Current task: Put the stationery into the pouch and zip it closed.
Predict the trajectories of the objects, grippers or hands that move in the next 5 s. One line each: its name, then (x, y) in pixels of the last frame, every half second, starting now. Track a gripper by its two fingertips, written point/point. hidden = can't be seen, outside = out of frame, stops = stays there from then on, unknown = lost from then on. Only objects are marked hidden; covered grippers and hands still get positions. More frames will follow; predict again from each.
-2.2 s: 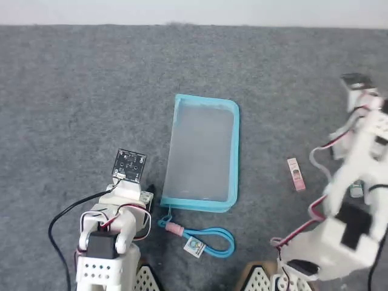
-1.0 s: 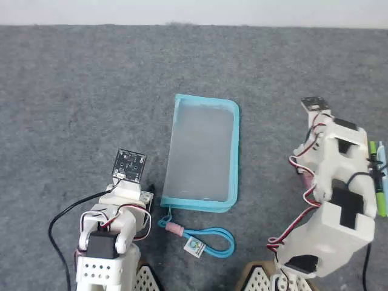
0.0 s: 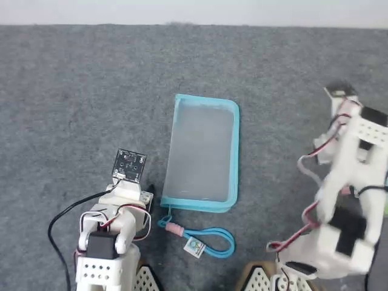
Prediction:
blue mesh zipper pouch: (202, 153) (202, 153) (202, 151) (203, 148) (203, 145) (204, 143) (201, 126) (201, 120) (201, 120) (201, 120) (199, 115)
left gripper: (137, 182)/(152, 185) (137, 182)/(152, 185) (137, 182)/(152, 185) (137, 182)/(152, 185) (137, 182)/(152, 185) (137, 182)/(152, 185) (137, 182)/(152, 185) (135, 182)/(150, 184) (107, 178)/(120, 177) (99, 178)/(109, 178) (101, 178)/(110, 178)
right gripper: (325, 156)/(337, 159) (246, 160)/(257, 155) (206, 180)/(214, 172) (211, 174)/(220, 167) (217, 168)/(226, 162) (217, 175)/(225, 169) (227, 150)/(235, 146) (224, 135)/(231, 131) (194, 177)/(203, 171) (189, 182)/(198, 176) (193, 175)/(201, 170)

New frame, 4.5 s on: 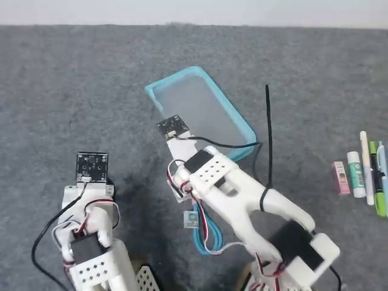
blue mesh zipper pouch: (201, 120) (199, 115) (197, 109) (200, 116) (200, 118) (194, 110) (190, 104) (190, 104) (191, 103) (197, 105) (196, 120)
left gripper: (99, 178)/(109, 178) (101, 178)/(110, 178) (102, 178)/(112, 178) (102, 178)/(112, 178) (102, 178)/(112, 178) (102, 178)/(112, 178) (102, 178)/(112, 178) (102, 178)/(112, 178) (103, 175)/(112, 175) (114, 161)/(127, 164) (158, 152)/(185, 167)
right gripper: (189, 182)/(198, 176) (193, 175)/(200, 170) (195, 165)/(201, 161) (202, 181)/(208, 176) (213, 175)/(219, 170) (203, 162)/(210, 158) (195, 156)/(202, 151) (194, 168)/(203, 162) (201, 163)/(208, 159) (207, 152)/(213, 149) (191, 166)/(197, 162)

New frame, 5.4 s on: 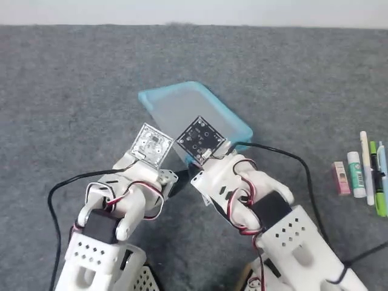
blue mesh zipper pouch: (195, 121) (198, 118) (204, 116) (209, 121) (206, 125) (203, 130) (189, 126) (181, 123) (176, 125) stops
left gripper: (161, 150)/(190, 169) (132, 135)/(172, 150) (116, 131)/(163, 136) (131, 138)/(174, 149) (131, 141)/(173, 153) (131, 138)/(166, 151) (131, 138)/(149, 144) (133, 138)/(139, 140) (130, 138)/(136, 140) stops
right gripper: (190, 167)/(196, 162) (184, 172)/(189, 167) (210, 176)/(215, 172) (202, 167)/(207, 163) (197, 173)/(203, 168) (205, 180)/(211, 175) (222, 171)/(228, 166) (242, 156)/(250, 152) (278, 159)/(290, 156) (329, 159)/(341, 159) (380, 173)/(387, 176)

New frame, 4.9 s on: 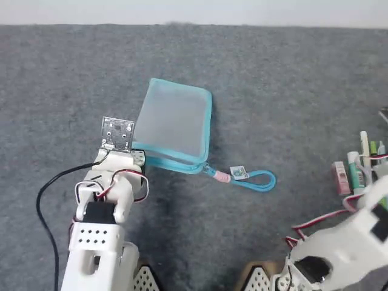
blue mesh zipper pouch: (173, 126) (173, 126) (173, 126) (173, 126) (175, 125) (187, 127) (202, 130) (202, 130) (200, 128) (192, 119) (192, 115)
light blue pen: (384, 175) (384, 175) (384, 175) (385, 175) (385, 175) (369, 158) (328, 135) (247, 171) (222, 169) (222, 140) hidden
left gripper: (128, 139)/(134, 141) (128, 139)/(134, 141) (128, 139)/(134, 141) (128, 139)/(134, 141) (130, 140)/(136, 141) (142, 141)/(148, 143) (155, 142)/(161, 144) (154, 141)/(160, 143) stops
right gripper: (380, 173)/(387, 176) outside outside outside (381, 180)/(387, 179) (367, 163)/(374, 162) (327, 140)/(334, 138) (248, 178)/(254, 174) (222, 173)/(227, 168) (218, 142)/(224, 137) (207, 130)/(215, 125)

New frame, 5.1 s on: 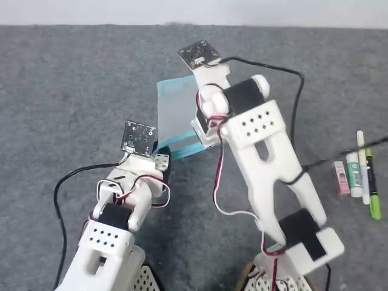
blue mesh zipper pouch: (192, 115) (185, 121) (183, 126) (185, 125) (182, 121) (196, 125) (199, 126) stops
light blue pen: hidden hidden (196, 159) hidden hidden (216, 139) stops
left gripper: (152, 140)/(158, 142) (139, 138)/(145, 140) (133, 137)/(139, 138) (136, 137)/(143, 138) (136, 137)/(143, 138) (152, 141)/(158, 144) (156, 142)/(162, 145) stops
right gripper: (205, 129)/(213, 123) (212, 143)/(224, 136) (206, 166)/(218, 157) (189, 172)/(199, 164) (194, 139)/(204, 132) (237, 142)/(249, 138) (348, 161)/(361, 162) (368, 179)/(382, 181) (367, 181)/(381, 182) (368, 183)/(377, 182) outside

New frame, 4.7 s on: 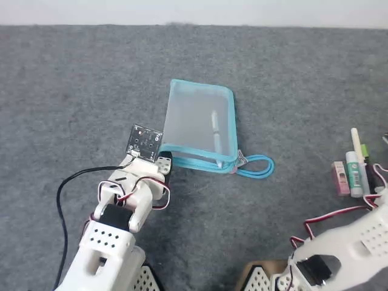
blue mesh zipper pouch: (199, 126) (199, 126) (199, 126) (199, 126) (199, 126) (200, 125) (201, 122) (202, 118) (205, 120) (208, 125) (209, 127)
light blue pen: (216, 139) (216, 139) (216, 139) (216, 139) (216, 139) (216, 139) hidden (184, 115) (185, 116) (198, 118) (212, 118)
green and black highlighter: (371, 181) hidden (317, 129) (231, 167) (231, 187) (224, 168) (220, 142) hidden (179, 124) (188, 118) (202, 114)
left gripper: (156, 144)/(162, 147) (156, 144)/(162, 147) (156, 144)/(162, 147) (156, 144)/(162, 147) (156, 144)/(162, 147) (157, 144)/(163, 147) (161, 144)/(167, 147) (169, 146)/(175, 149) stops
right gripper: (368, 183)/(375, 182) outside (316, 139)/(324, 136) (234, 176)/(239, 170) (235, 194)/(240, 188) (226, 174)/(231, 169) (217, 144)/(224, 139) (207, 135)/(218, 129) (218, 133)/(231, 127) (272, 140)/(286, 137) (315, 155)/(330, 155)

